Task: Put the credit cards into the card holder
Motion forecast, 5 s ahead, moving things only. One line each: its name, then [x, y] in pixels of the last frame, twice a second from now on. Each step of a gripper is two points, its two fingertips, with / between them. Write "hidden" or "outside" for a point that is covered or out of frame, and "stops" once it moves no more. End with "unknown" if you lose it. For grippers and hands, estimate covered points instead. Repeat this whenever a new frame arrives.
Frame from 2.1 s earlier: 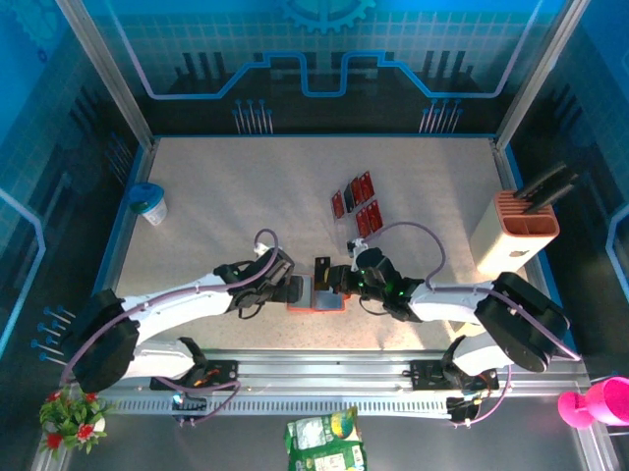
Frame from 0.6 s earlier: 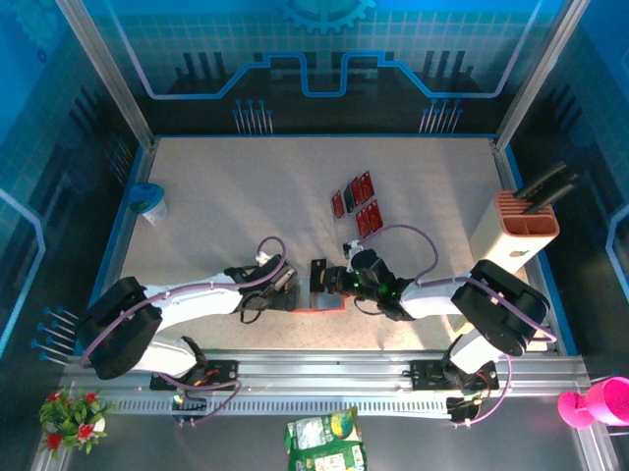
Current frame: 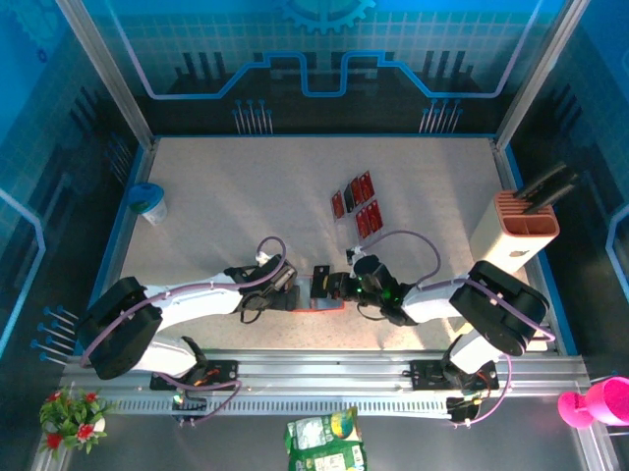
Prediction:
black credit card: [320, 282] [319, 283] [318, 285] [318, 287] [318, 289] [318, 292] [317, 292] [313, 292] [309, 292] [307, 292] [304, 292]
robot's right gripper: [326, 282]/[327, 282] [324, 284]/[324, 284] [325, 285]/[325, 285] [323, 287]/[323, 287] [324, 290]/[324, 290] [324, 292]/[325, 293] [323, 294]/[324, 294] [318, 294]/[318, 294] [319, 296]/[329, 297] [317, 292]/[318, 292] [307, 291]/[308, 291]

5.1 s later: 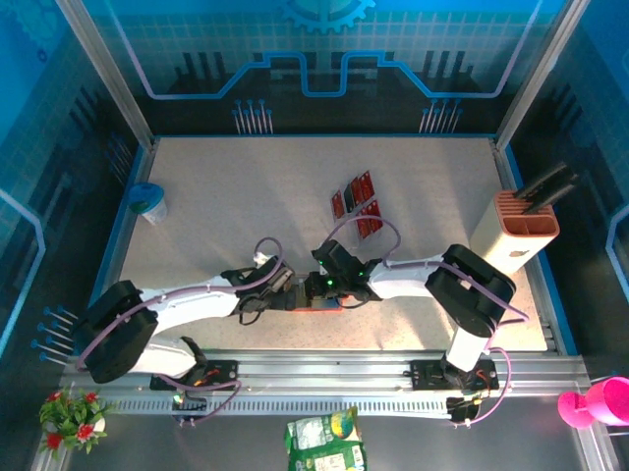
robot's left gripper: [256, 293]/[290, 296] [247, 292]/[281, 290] [245, 295]/[279, 293] [245, 295]/[279, 293] [245, 294]/[279, 292] [252, 284]/[286, 282] [270, 285]/[303, 287] [277, 291]/[310, 295] stops
robot's right gripper: [307, 291]/[308, 291] [311, 287]/[311, 287] [312, 295]/[313, 295] [305, 299]/[305, 299] [304, 297]/[305, 297] [324, 284]/[325, 284] [332, 288]/[333, 287] [326, 289]/[327, 289] [319, 289]/[319, 289] [321, 285]/[324, 285] [326, 287]/[328, 287]

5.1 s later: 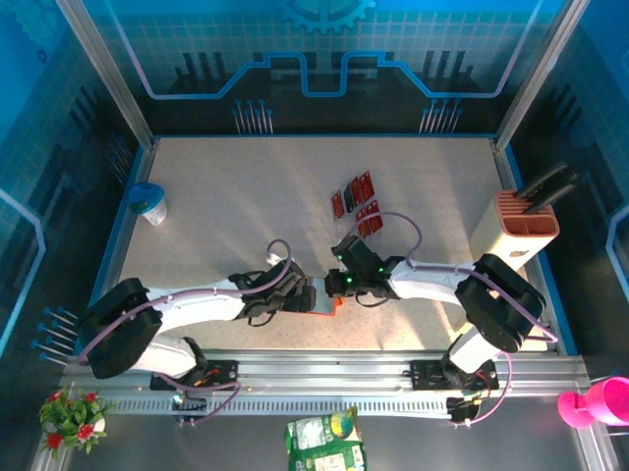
orange card holder: [309, 294] [309, 294] [307, 294] [306, 294] [306, 294] [306, 294] [310, 290] [316, 283] stops
robot's left gripper: [275, 295]/[308, 298] [275, 294]/[308, 297] [275, 295]/[304, 297] [275, 295]/[302, 298] [274, 294]/[307, 297] [275, 287]/[309, 290] [279, 283]/[313, 287] [283, 277]/[317, 282] stops
robot's right gripper: [328, 288]/[329, 288] [324, 288]/[324, 288] [322, 288]/[324, 287] [322, 287]/[329, 287] [326, 283]/[336, 283] [332, 298]/[342, 298] [347, 286]/[347, 286] [350, 281]/[356, 282] [339, 274]/[340, 274] [337, 276]/[337, 276] [330, 276]/[330, 276]

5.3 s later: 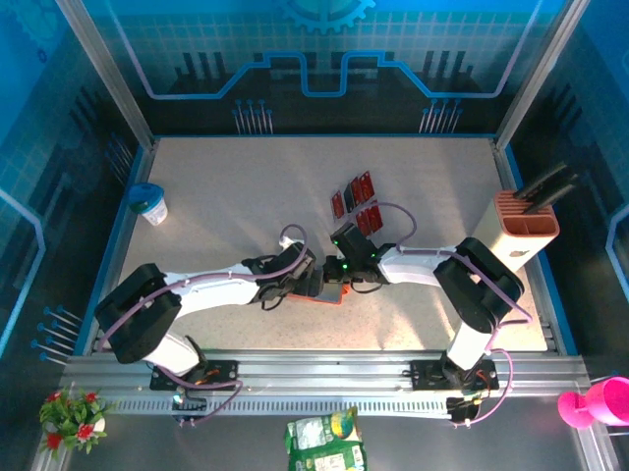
robot's left gripper: [282, 274]/[315, 280] [277, 281]/[310, 286] [277, 281]/[309, 285] [277, 281]/[309, 285] [277, 281]/[309, 285] [277, 281]/[309, 285] [265, 273]/[299, 275] [251, 267]/[285, 266] [250, 268]/[284, 265] [253, 272]/[287, 269] [258, 271]/[291, 268]
robot's right gripper: [326, 276]/[327, 276] [326, 275]/[326, 275] [325, 274]/[334, 275] [326, 276]/[336, 277] [321, 271]/[331, 273] [318, 270]/[325, 273] [307, 266]/[316, 269] [281, 265]/[290, 268] [280, 267]/[290, 270] [319, 262]/[331, 264] [334, 284]/[349, 283]

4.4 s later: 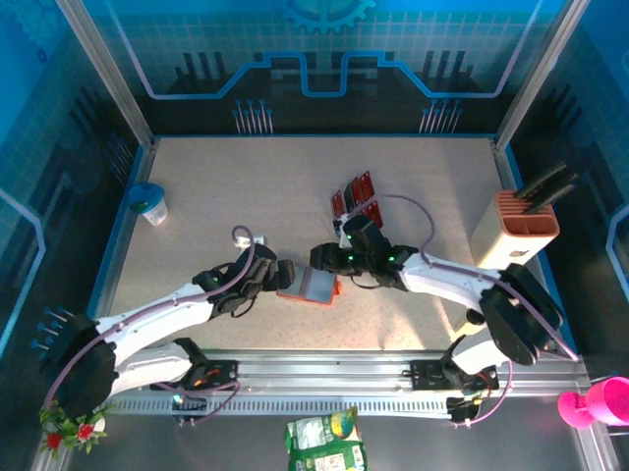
orange card holder: [308, 284] [311, 284] [315, 284] [319, 284] [323, 284] stops
robot's left gripper: [252, 271]/[286, 268] [257, 271]/[291, 268] [258, 272]/[292, 270] [260, 273]/[294, 271] [266, 270]/[300, 268] [266, 266]/[299, 263] stops
robot's right gripper: [310, 260]/[322, 262] [334, 282]/[349, 281] [345, 284]/[346, 284] [356, 280]/[365, 279] [364, 222]/[376, 221] [360, 213]/[371, 210] [360, 218]/[370, 214] [360, 222]/[369, 219] [363, 219]/[364, 219] stops

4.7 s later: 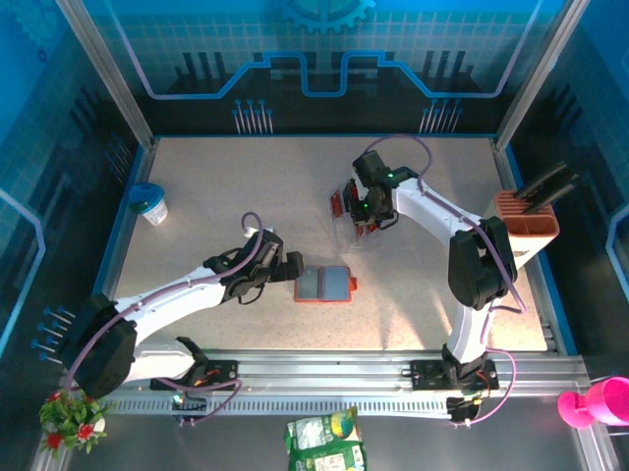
red credit card: [358, 222] [349, 236] [341, 250] [334, 267] [327, 270] [327, 269] [327, 270] [328, 272] [326, 274] [325, 276] [326, 282]
robot's left gripper: [262, 267]/[295, 263] [262, 267]/[295, 264] [261, 268]/[295, 267] [261, 274]/[295, 276] [267, 280]/[300, 284] [266, 282]/[299, 287] stops
robot's right gripper: [358, 222]/[362, 221] [361, 219]/[362, 219] [358, 213]/[358, 213] [340, 267]/[340, 267] [334, 272]/[334, 272] [333, 269]/[333, 269] [334, 271]/[334, 271] [335, 273]/[336, 273] [333, 275]/[333, 275] [332, 277]/[332, 277] [334, 283]/[334, 283]

